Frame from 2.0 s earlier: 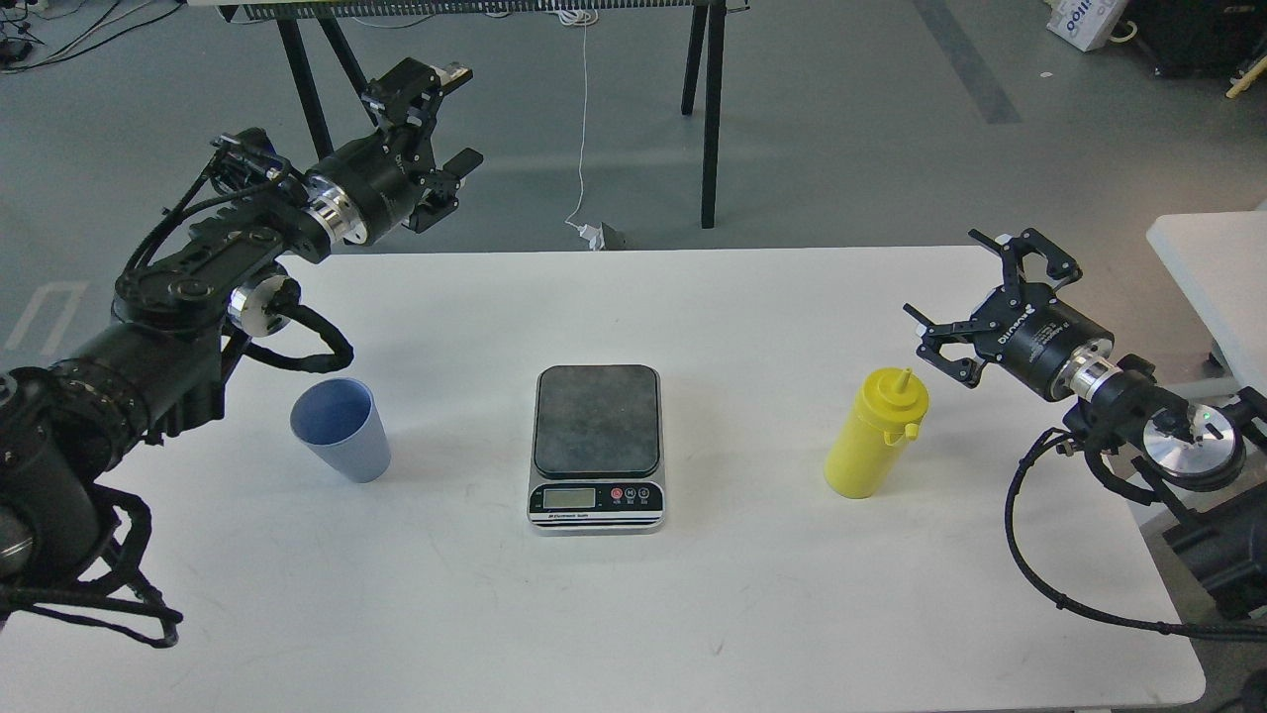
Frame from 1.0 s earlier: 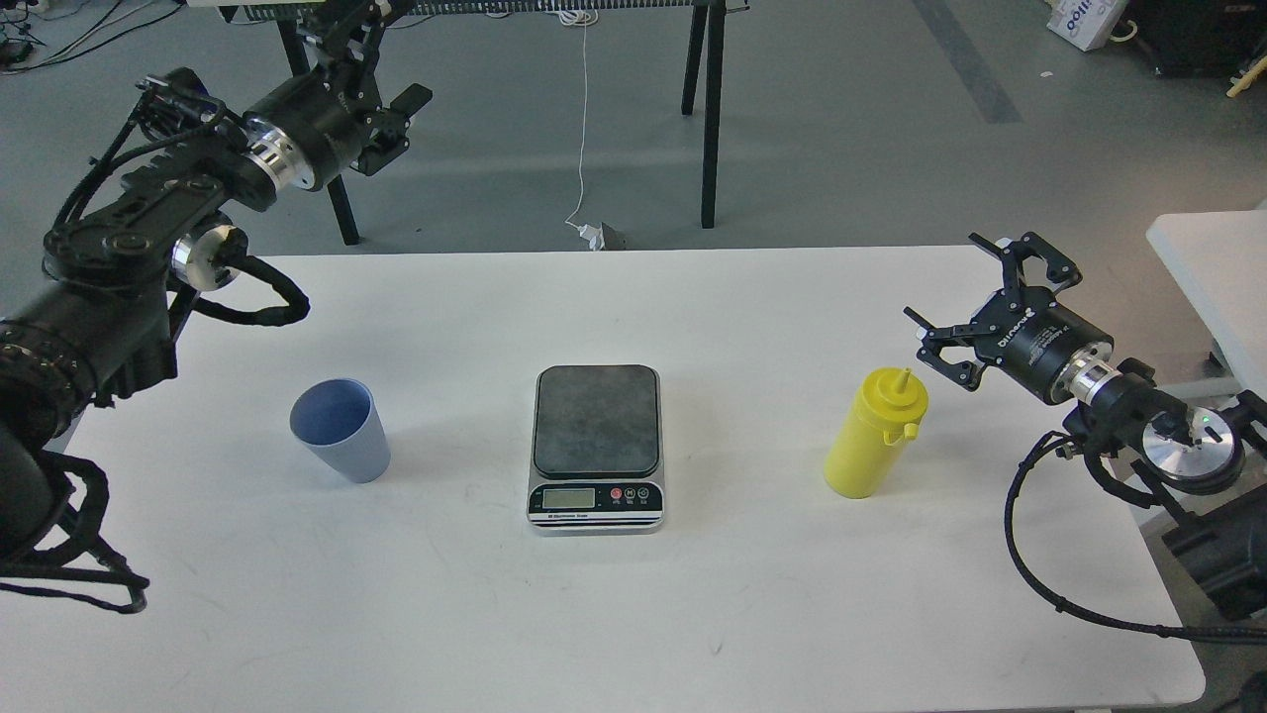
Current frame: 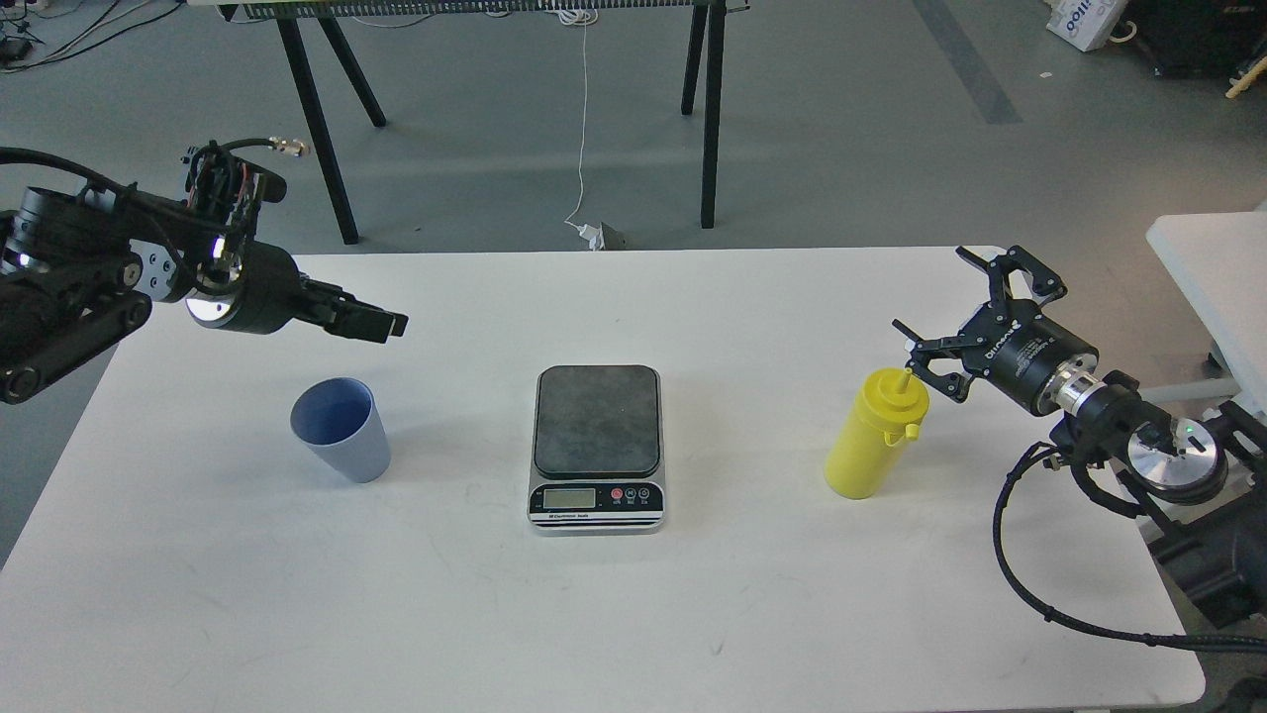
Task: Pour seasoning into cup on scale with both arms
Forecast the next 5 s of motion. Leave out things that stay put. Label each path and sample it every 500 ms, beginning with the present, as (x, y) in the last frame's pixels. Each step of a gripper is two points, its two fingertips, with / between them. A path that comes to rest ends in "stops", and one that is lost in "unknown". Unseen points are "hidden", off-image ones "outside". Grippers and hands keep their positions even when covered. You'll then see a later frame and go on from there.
blue plastic cup: (342, 430) (342, 430) (342, 430) (342, 430) (342, 430) (368, 401) (436, 325) (540, 334) (568, 375) (580, 401) (582, 404)
robot's left gripper: (396, 334)/(336, 304) (334, 385)/(274, 349) (344, 395)/(285, 359) (349, 409)/(298, 377) (345, 416)/(313, 396) (338, 403)/(334, 400) (361, 318)/(358, 317) (529, 306)/(526, 305) (564, 360)/(562, 358) (569, 373)/(566, 371) (588, 379)/(565, 364)
robot's right gripper: (961, 251)/(901, 316) (961, 260)/(901, 324) (961, 263)/(902, 326) (961, 267)/(902, 330) (962, 273)/(903, 336) (962, 274)/(903, 337) (963, 282)/(904, 344) (972, 288)/(913, 349) stops

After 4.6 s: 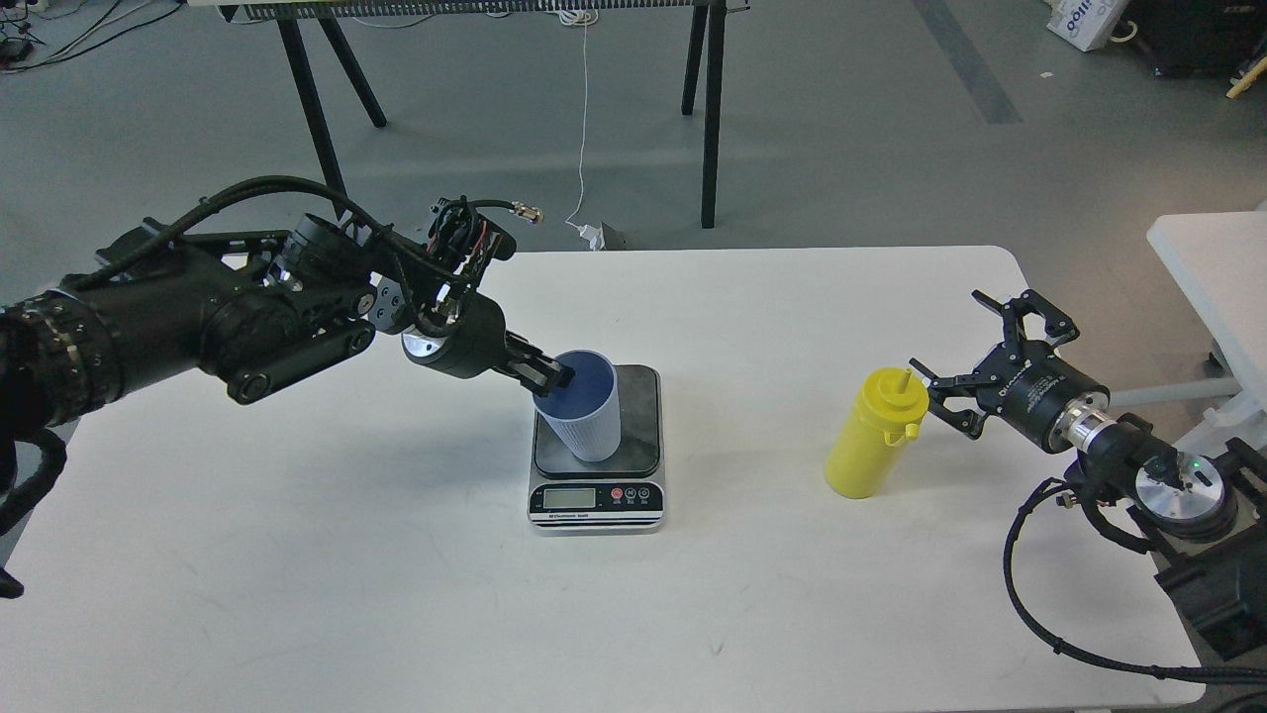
yellow squeeze bottle: (875, 432) (875, 432) (875, 432) (875, 432) (875, 432) (875, 432) (875, 432) (874, 431) (863, 414) (839, 355) (787, 219)
robot's left gripper: (572, 380)/(562, 372) (592, 378)/(562, 358) (606, 287)/(548, 267) (462, 91)/(418, 134) (379, 79)/(369, 149) (364, 111)/(361, 181) (363, 126)/(359, 195) (360, 141)/(356, 209) (360, 159)/(357, 226) (358, 169)/(354, 236) (348, 160)/(350, 228)
robot's right gripper: (976, 293)/(917, 354) (977, 296)/(918, 357) (963, 296)/(908, 359) (1123, 106)/(1025, 147) (1114, 349)/(1037, 378) (989, 455)/(924, 489) (931, 439)/(869, 476) (890, 430)/(830, 470) (869, 400)/(814, 439) (800, 384)/(799, 385) (781, 147)/(780, 149)

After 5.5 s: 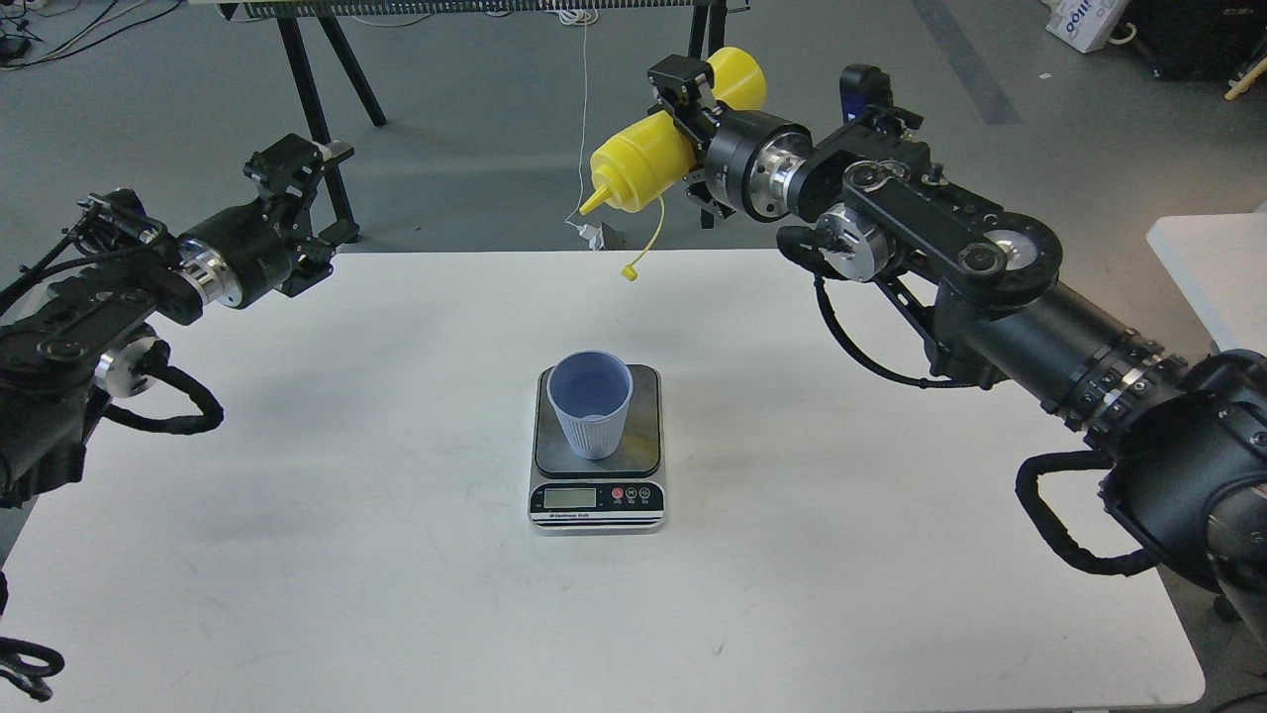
yellow squeeze bottle: (675, 131) (646, 181) (649, 222) (652, 223) (642, 109) (916, 66) (974, 287) (942, 402) (924, 417) (923, 431) (923, 442)
robot's left gripper: (344, 149)/(349, 219) (334, 146)/(340, 216) (336, 144)/(343, 215) (334, 146)/(340, 216) (297, 122)/(310, 196) (277, 110)/(290, 185) (292, 122)/(302, 195) (314, 125)/(322, 198) stops
robot's right gripper: (643, 121)/(644, 123) (610, 180)/(611, 181) (622, 238)/(623, 239) (627, 224)/(628, 225) (619, 86)/(619, 89) (881, 46)/(878, 48) (949, 276)/(946, 278) (923, 375)/(902, 383) (933, 389)/(869, 417) (944, 398)/(879, 430) (973, 454)/(908, 489)

